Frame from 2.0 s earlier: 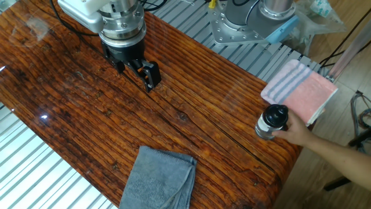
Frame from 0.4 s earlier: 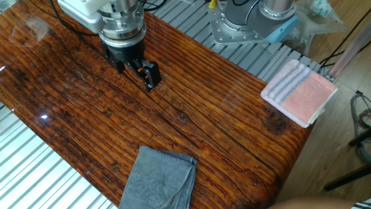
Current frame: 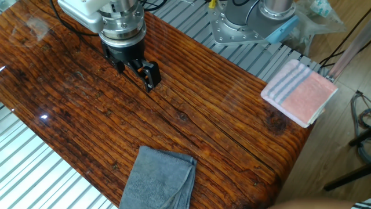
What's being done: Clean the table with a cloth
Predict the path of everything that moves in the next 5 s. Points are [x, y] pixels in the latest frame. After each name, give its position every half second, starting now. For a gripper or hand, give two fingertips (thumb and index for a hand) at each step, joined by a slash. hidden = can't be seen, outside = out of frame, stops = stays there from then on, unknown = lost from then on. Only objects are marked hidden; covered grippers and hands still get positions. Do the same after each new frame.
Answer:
human hand: outside outside [292, 164]/[293, 156] [281, 169]/[285, 163] [281, 168]/[286, 163] [281, 168]/[286, 163] [280, 168]/[285, 163] [279, 168]/[285, 162] [279, 168]/[285, 162] [279, 168]/[285, 162] [232, 169]/[230, 159]
gripper: [149, 85]/[123, 68] [149, 85]/[123, 68] [137, 80]/[137, 80] [145, 80]/[145, 80] [147, 80]/[146, 80] [146, 80]/[146, 80] [146, 80]/[146, 80] [146, 81]/[146, 81] [146, 81]/[146, 81] [145, 81]/[144, 81] [147, 85]/[139, 80]

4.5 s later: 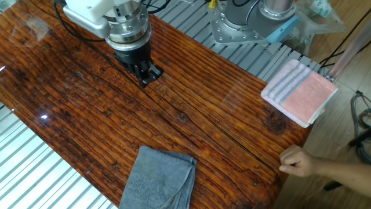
gray cloth: [158, 183] [158, 183] [158, 183] [92, 132] [64, 110] [61, 107] stops
human hand: [279, 168]/[285, 162] [232, 169]/[230, 159] [185, 171]/[175, 156] [131, 147]/[126, 130] [156, 152]/[153, 138] [252, 171]/[250, 166] [263, 147]/[260, 146] [262, 149]/[259, 147] [261, 149]/[259, 147] [261, 149]/[259, 147] [234, 140]/[232, 134]
gripper: [145, 81]/[145, 81] [147, 84]/[139, 80] [152, 92]/[136, 84] [156, 102]/[137, 95] [156, 103]/[138, 97] [155, 100]/[136, 94] [154, 100]/[134, 94] [157, 99]/[137, 93] [153, 95]/[131, 88] [123, 98]/[99, 94] [110, 103]/[82, 100]

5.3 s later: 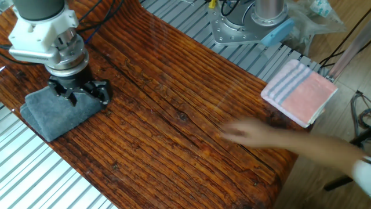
gray cloth: [61, 107] [61, 107] [85, 87] [115, 61] [139, 41] stops
human hand: [221, 135]/[219, 127] [126, 108]/[127, 101] [133, 98]/[132, 90] [165, 91]/[162, 83] [207, 98]/[204, 91] [256, 136]/[258, 132] stops
gripper: [104, 106]/[78, 103] [96, 105]/[65, 104] [83, 105]/[50, 107] [78, 106]/[46, 110] [79, 105]/[47, 108] [79, 105]/[49, 103] [82, 107]/[54, 104] [91, 96]/[64, 93] [105, 77]/[79, 71] [109, 72]/[85, 68] [122, 53]/[99, 48]

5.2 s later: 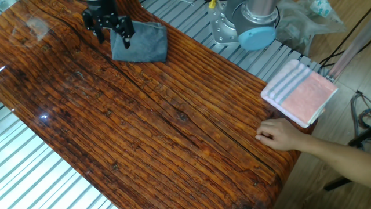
gripper: [127, 47]/[103, 43] [131, 43]/[109, 39] [139, 36]/[116, 33] [144, 35]/[121, 32] [147, 38]/[124, 36] [148, 40]/[126, 38] [151, 36]/[128, 35] [152, 34]/[129, 33] [150, 40]/[128, 39] [144, 45]/[136, 45] [136, 43]/[135, 43]

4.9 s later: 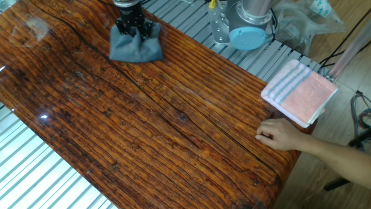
gray cloth: [136, 42] [130, 53] [124, 63] [124, 68] [123, 69] [124, 69] [126, 69] [128, 70] [130, 70] [139, 76] [148, 85]
gripper: [137, 43]/[136, 43] [129, 49]/[129, 48] [129, 60]/[129, 60] [133, 70]/[133, 70] [130, 69]/[130, 69] [133, 71]/[132, 71] [138, 73]/[138, 73] [137, 71]/[137, 70] [142, 72]/[142, 72] [151, 79]/[150, 79] [161, 91]/[161, 91]

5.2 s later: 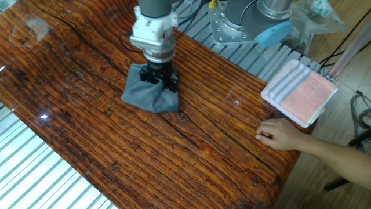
gray cloth: [151, 89] [164, 98] [176, 105] [181, 107] [188, 108] [202, 120] [215, 128] [217, 131] [216, 133] [213, 135] [211, 138]
human hand: [256, 137]/[257, 133] [256, 137]/[258, 133] [257, 139]/[261, 135] [259, 140]/[264, 137] [259, 138]/[265, 135] [260, 139]/[266, 136] [270, 146]/[274, 142] [268, 142]/[274, 139] [268, 139]/[274, 137] stops
gripper: [165, 94]/[165, 94] [180, 104]/[179, 104] [193, 112]/[193, 112] [196, 112]/[196, 112] [205, 113]/[205, 113] [218, 126]/[218, 126] [230, 134]/[230, 134] [228, 135]/[228, 135] [222, 132]/[222, 132] [220, 136]/[219, 135] [214, 149]/[214, 148]

